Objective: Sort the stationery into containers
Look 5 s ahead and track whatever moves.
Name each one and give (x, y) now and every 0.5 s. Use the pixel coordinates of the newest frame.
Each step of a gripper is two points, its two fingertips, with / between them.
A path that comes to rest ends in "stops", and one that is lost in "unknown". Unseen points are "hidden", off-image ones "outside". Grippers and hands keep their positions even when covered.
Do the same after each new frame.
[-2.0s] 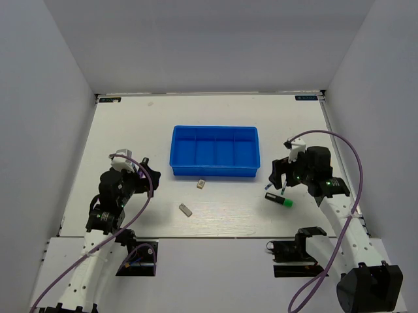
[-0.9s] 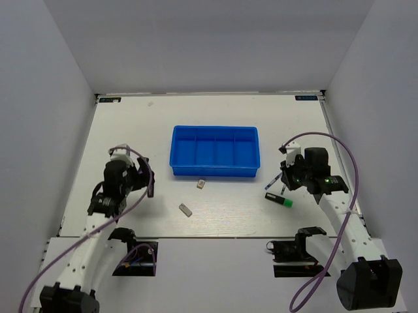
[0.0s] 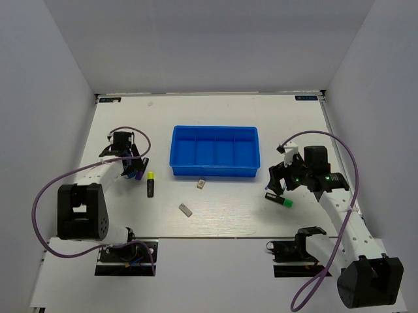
round blue jar with patterned lid: (131, 171) (131, 171) (138, 164) (166, 137) (187, 142) (187, 144) (186, 146) stops
robot's left gripper: (118, 175)/(136, 168) (120, 167)/(134, 162) (126, 162)/(140, 156) (161, 133)/(176, 131) (181, 137)/(196, 139) (179, 137)/(194, 140) (177, 139)/(192, 143) (177, 140)/(192, 144) (176, 140)/(193, 145) (176, 142)/(177, 142) (141, 167)/(158, 166)
robot's right gripper: (269, 185)/(285, 175) (268, 186)/(284, 176) (275, 182)/(276, 181) (275, 181)/(275, 181) (275, 181)/(275, 181) (275, 181)/(275, 181) (275, 181)/(275, 181) (275, 181)/(275, 181) (275, 181)/(275, 181) (273, 184)/(280, 179) (273, 188)/(282, 181)

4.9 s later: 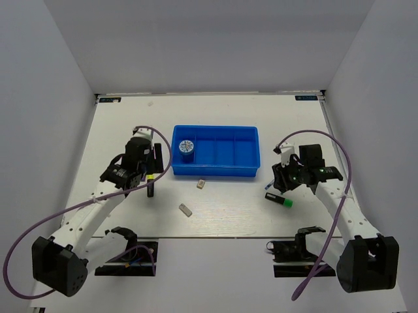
green-capped highlighter: (279, 200) (279, 201) (279, 200) (279, 202) (258, 180) (223, 146) (210, 140) (208, 148) (208, 153) stops
robot's left gripper: (143, 162)/(160, 162) (141, 172)/(156, 170) (140, 172)/(156, 171) (141, 172)/(156, 171) (143, 174)/(156, 173) (138, 177)/(150, 175) (134, 174)/(145, 171) (136, 168)/(148, 165) (135, 166)/(147, 164) (137, 166)/(147, 164) (140, 165)/(144, 164)
robot's right gripper: (274, 186)/(282, 181) (273, 196)/(278, 188) (272, 200)/(275, 193) (273, 203)/(275, 198) (256, 176)/(257, 172) (209, 136)/(212, 135) (208, 131)/(213, 131) (201, 140)/(207, 141) (203, 139)/(208, 140) (227, 151)/(232, 150) (234, 160)/(242, 157)

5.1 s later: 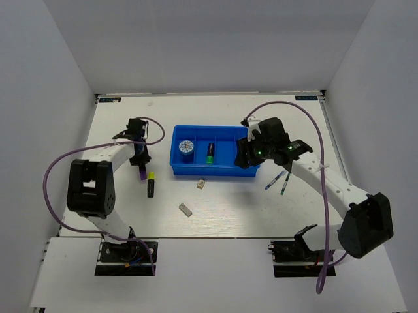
purple-capped highlighter: (142, 168) (174, 154) (198, 144) (199, 149) stops
yellow-capped highlighter: (150, 185) (150, 185) (150, 185) (150, 185) (150, 185) (150, 185) (150, 185) (150, 184) (149, 182) (169, 156) (196, 138)
robot's left gripper: (140, 163)/(144, 162) (167, 145)/(172, 144) (201, 134)/(205, 134) (201, 136)/(212, 135) (190, 136)/(191, 136) (145, 169)/(160, 167) (143, 177)/(155, 174) (146, 186)/(154, 184) (148, 187)/(153, 185) (162, 151)/(168, 150) (194, 141)/(199, 141)
robot's right gripper: (235, 163)/(244, 158) (250, 167)/(250, 167) (253, 164)/(253, 164) (251, 166)/(257, 161) (259, 162)/(259, 162) (263, 164)/(267, 162) (265, 164)/(270, 163) (265, 163)/(270, 162) (264, 165)/(271, 163) (267, 164)/(267, 164) (269, 164)/(269, 164)

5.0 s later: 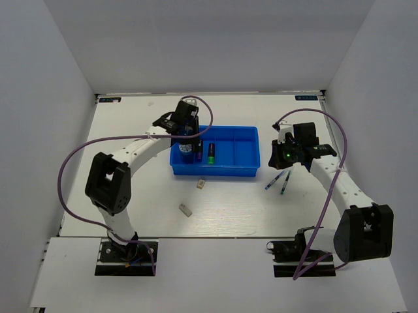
yellow-capped highlighter: (197, 138) (204, 147) (205, 151) stops
thin green pen: (286, 181) (286, 181) (286, 181) (286, 181) (286, 181) (287, 179) (282, 172) (252, 139) (232, 132) (225, 148) (226, 152)
thin blue pen: (276, 179) (276, 179) (276, 179) (276, 179) (276, 179) (277, 179) (267, 177) stops
robot's left gripper: (194, 141)/(199, 141) (200, 143)/(210, 142) (206, 141)/(206, 141) (141, 171)/(162, 170) (137, 178)/(158, 176) (138, 178)/(159, 176) (138, 178)/(159, 176) (142, 178)/(161, 177) (151, 179)/(162, 179) stops
robot's right gripper: (269, 164)/(269, 164) (268, 164)/(271, 163) (279, 162)/(279, 162) (285, 176)/(290, 176) (286, 183)/(291, 183) (285, 182)/(288, 182) (287, 183)/(287, 183) (261, 149)/(261, 149) (227, 134)/(227, 134) (223, 151)/(229, 150) (243, 141)/(243, 141)

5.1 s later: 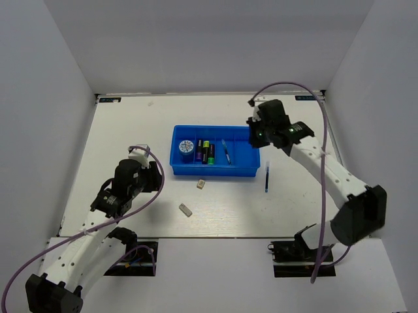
thin blue pen: (267, 177) (267, 177) (267, 177) (267, 177) (271, 158) (241, 138) (223, 139) (222, 147) (225, 152) stops
robot's left gripper: (151, 177)/(163, 177) (152, 177)/(164, 177) (153, 177)/(164, 177) (153, 177)/(164, 177) (153, 177)/(164, 177) (153, 177)/(164, 177) (154, 177)/(164, 178) (159, 179)/(168, 180) (170, 192)/(177, 191) (175, 204)/(184, 199) (181, 209)/(189, 204)
robot's right gripper: (250, 141)/(250, 141) (272, 167)/(275, 167) (267, 174)/(270, 175) (267, 175)/(268, 176) (276, 169)/(276, 169) (236, 141)/(237, 141) (223, 137)/(224, 137) (219, 144)/(227, 144) (237, 149)/(244, 147) (256, 174)/(265, 171) (258, 169)/(267, 166)

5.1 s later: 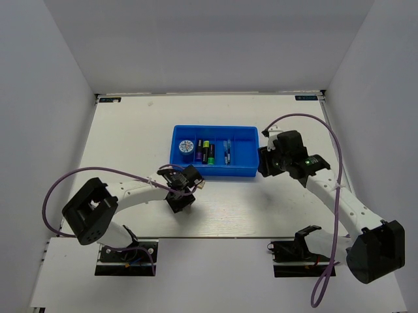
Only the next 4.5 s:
long grey eraser: (185, 209) (188, 207) (232, 160) (245, 150) stops
robot's left gripper: (182, 209)/(190, 204) (188, 206)/(191, 205) (233, 153)/(237, 153) (241, 147)/(248, 147) (242, 147)/(242, 147) (195, 184)/(203, 188) (194, 179)/(206, 184) (193, 180)/(204, 184) (196, 182)/(205, 186) (201, 183)/(205, 184)
robot's right gripper: (259, 169)/(267, 166) (260, 168)/(269, 165) (274, 161)/(274, 161) (279, 156)/(281, 156) (278, 157)/(282, 156) (276, 160)/(280, 159) stops

